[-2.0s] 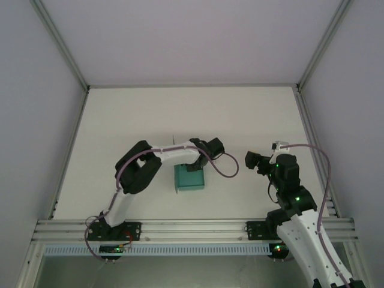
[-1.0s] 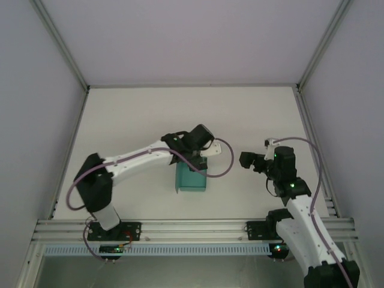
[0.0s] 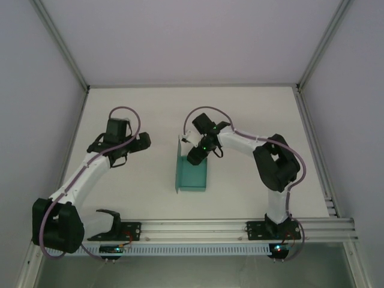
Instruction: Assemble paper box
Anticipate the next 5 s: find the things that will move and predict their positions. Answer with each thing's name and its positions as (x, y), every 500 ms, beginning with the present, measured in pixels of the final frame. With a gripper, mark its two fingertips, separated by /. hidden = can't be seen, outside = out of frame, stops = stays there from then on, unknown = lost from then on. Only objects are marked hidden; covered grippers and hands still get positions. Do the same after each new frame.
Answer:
teal paper box: (191, 172) (195, 166) (198, 159) (199, 158) (199, 158) (198, 154) (197, 149) (196, 144) (196, 135) (194, 134) (192, 141)
robot's left gripper: (124, 142)/(145, 137) (125, 142)/(145, 137) (131, 141)/(151, 138) (153, 139)/(170, 144) (171, 130)/(184, 142) (177, 136)/(183, 143) (180, 139)/(180, 139) (180, 129)/(181, 129) (181, 123)/(182, 123) (181, 122)/(182, 122) (180, 136)/(182, 136)
robot's right gripper: (190, 158)/(196, 148) (205, 155)/(208, 154) (213, 164)/(215, 164) (207, 154)/(229, 151) (210, 143)/(223, 128) (216, 146)/(221, 136) (219, 142)/(219, 142) (213, 134)/(213, 134) (208, 124)/(208, 124) (207, 127)/(207, 127) (207, 135)/(208, 135)

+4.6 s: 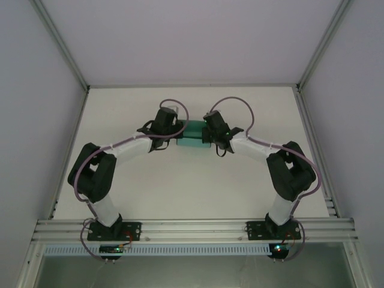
teal paper box: (194, 134) (192, 142) (190, 150) (187, 153) (184, 157) (184, 158) (186, 157) (185, 158) (182, 160) (182, 159) (201, 153)
robot's left gripper: (181, 125)/(182, 125) (180, 140)/(184, 140) (171, 147)/(185, 148) (152, 138)/(171, 134) (163, 149)/(175, 144) (167, 155)/(176, 150) (170, 154)/(177, 151) (170, 152)/(174, 150) (170, 153)/(172, 151) (170, 152)/(173, 148) (174, 130)/(190, 140)
robot's right gripper: (207, 130)/(207, 130) (207, 136)/(207, 136) (203, 140)/(203, 140) (201, 142)/(201, 142) (198, 149)/(199, 148) (201, 162)/(207, 159) (214, 161)/(234, 155) (203, 152)/(219, 152) (190, 149)/(202, 153) (187, 146)/(191, 149) (207, 141)/(212, 145)

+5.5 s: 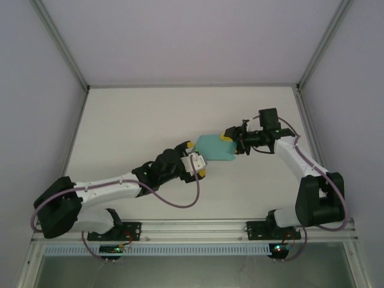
teal paper box: (215, 148) (211, 148) (208, 148) (203, 151) (196, 159) stops
robot's left gripper: (194, 144)/(204, 165) (197, 143)/(203, 156) (196, 145)/(200, 154) (186, 152)/(188, 161) (182, 156)/(183, 164) (183, 157)/(184, 165) (183, 156)/(184, 164) (182, 156)/(184, 164) (182, 156)/(184, 164) (181, 155)/(184, 164) (186, 151)/(190, 167)
robot's right gripper: (220, 137)/(223, 144) (220, 139)/(223, 146) (221, 131)/(227, 145) (239, 116)/(259, 118) (223, 135)/(239, 127) (214, 146)/(222, 139) (213, 148)/(214, 147) (211, 147)/(211, 147) stops

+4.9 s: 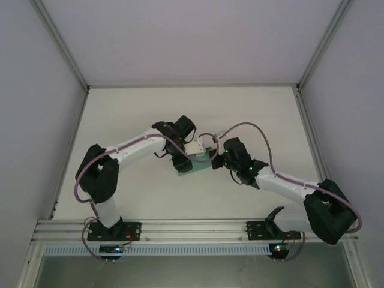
teal paper box: (195, 161) (194, 161) (194, 161) (193, 161) (193, 161) (192, 161) (192, 162) (194, 163) (198, 166) (200, 168) (201, 169)
robot's left gripper: (186, 153)/(189, 166) (177, 138)/(187, 158) (169, 148)/(175, 154) (172, 152)/(174, 154) (173, 155)/(173, 156) (175, 154)/(175, 154) (176, 153)/(176, 153) (176, 157)/(176, 157) (180, 159)/(180, 159) (181, 160)/(181, 160) (183, 161)/(183, 161)
robot's right gripper: (210, 149)/(210, 149) (209, 148)/(209, 148) (209, 149)/(209, 149) (208, 149)/(208, 149) (207, 150)/(207, 150) (209, 153)/(209, 153) (209, 153)/(209, 153) (209, 154)/(209, 154) (206, 157)/(217, 154) (206, 159)/(218, 155) (214, 153)/(226, 151)

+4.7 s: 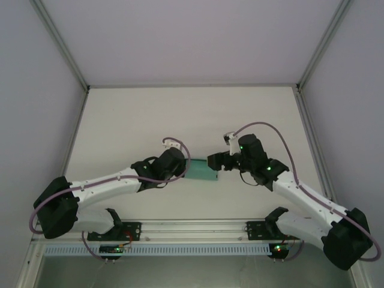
teal paper box: (200, 169) (202, 170) (203, 173) (204, 177) (203, 178) (202, 176) (201, 174) (197, 175) (195, 174) (194, 175) (195, 177)
robot's left gripper: (182, 160)/(182, 160) (183, 161)/(184, 161) (174, 164)/(189, 170) (178, 170)/(195, 181) (175, 166)/(191, 170) (183, 172)/(190, 173) (184, 159)/(187, 159) (181, 163)/(184, 163) (180, 159)/(182, 159) (176, 159)/(184, 159) (167, 161)/(186, 163)
robot's right gripper: (207, 156)/(220, 152) (215, 159)/(227, 158) (217, 160)/(229, 160) (216, 161)/(227, 160) (216, 161)/(226, 161) (216, 162)/(225, 162) (215, 162)/(221, 161) (210, 172)/(216, 171) (208, 170)/(210, 169) (203, 172)/(211, 168) (201, 174)/(216, 166)

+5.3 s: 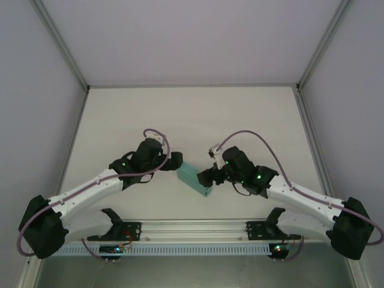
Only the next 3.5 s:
teal paper box: (195, 179) (194, 179) hidden hidden hidden (198, 163) stops
robot's left gripper: (159, 153)/(180, 154) (152, 159)/(172, 160) (144, 160)/(165, 160) (140, 163)/(161, 162) (137, 163)/(157, 160) (101, 144)/(121, 135) (99, 141)/(120, 135) (103, 140)/(123, 136)
robot's right gripper: (197, 173)/(212, 163) (193, 183)/(203, 172) (200, 168)/(206, 160) (196, 174)/(202, 157) (196, 177)/(208, 158) (258, 142)/(280, 142) (254, 138)/(274, 139) (255, 135)/(276, 136)

